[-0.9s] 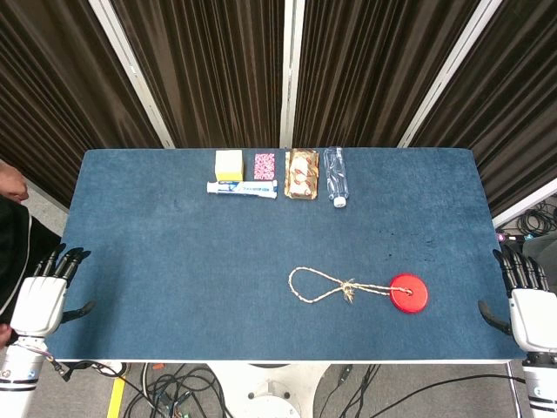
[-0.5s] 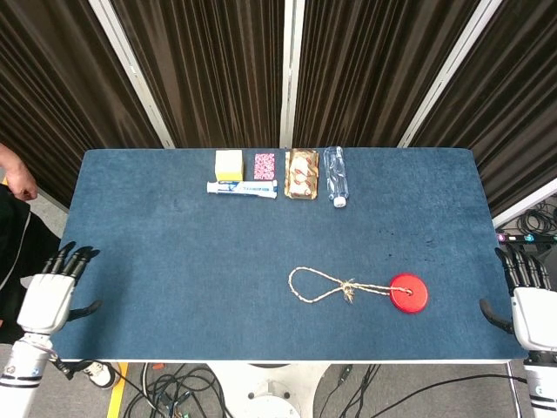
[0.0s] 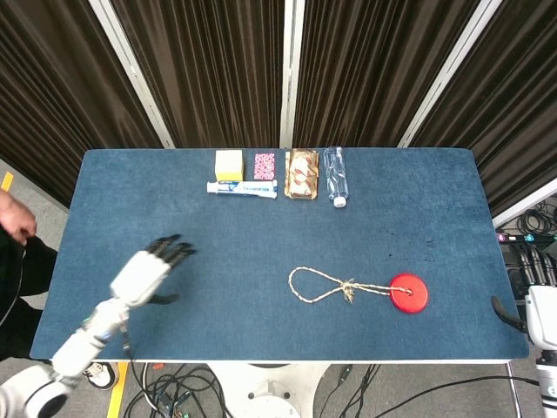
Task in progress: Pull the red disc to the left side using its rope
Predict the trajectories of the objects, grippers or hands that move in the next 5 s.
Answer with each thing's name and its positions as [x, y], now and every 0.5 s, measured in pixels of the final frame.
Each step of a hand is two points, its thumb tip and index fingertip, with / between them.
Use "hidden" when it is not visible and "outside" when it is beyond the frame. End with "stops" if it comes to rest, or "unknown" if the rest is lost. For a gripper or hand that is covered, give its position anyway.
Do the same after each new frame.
red disc: [408, 293] [408, 293] [408, 293] [408, 293] [378, 292] [349, 291] [279, 287] [221, 279] [175, 265] [157, 258] [157, 258]
knotted beige rope: [342, 286] [342, 286] [342, 286] [342, 286] [312, 295] [285, 289] [215, 274] [153, 256] [111, 234] [117, 232] [140, 240]
left robot hand: [178, 296]/[196, 251] [254, 307]/[286, 273] [270, 307]/[299, 282] [270, 307]/[299, 285] [262, 305]/[286, 286] [239, 291]/[248, 280] [168, 266]/[176, 255] [98, 237]/[102, 227] [55, 208]/[57, 197] [90, 218]/[92, 209] [117, 252]/[128, 218]
right robot hand: [493, 297]/[511, 246] [511, 300]/[534, 248] [518, 305]/[543, 256] [521, 302]/[549, 256] [524, 298]/[552, 254] [524, 296]/[550, 252] [516, 294]/[541, 247] [508, 292]/[531, 244] [505, 292]/[525, 244] stops
human hand: [24, 244]/[33, 235] [24, 237]/[30, 227] [35, 216]/[44, 211] [30, 242]/[40, 239] [26, 253]/[35, 250] [31, 221]/[38, 218] [32, 242]/[40, 238] outside [25, 199]/[34, 195] [28, 216]/[35, 212] [24, 232]/[31, 230]

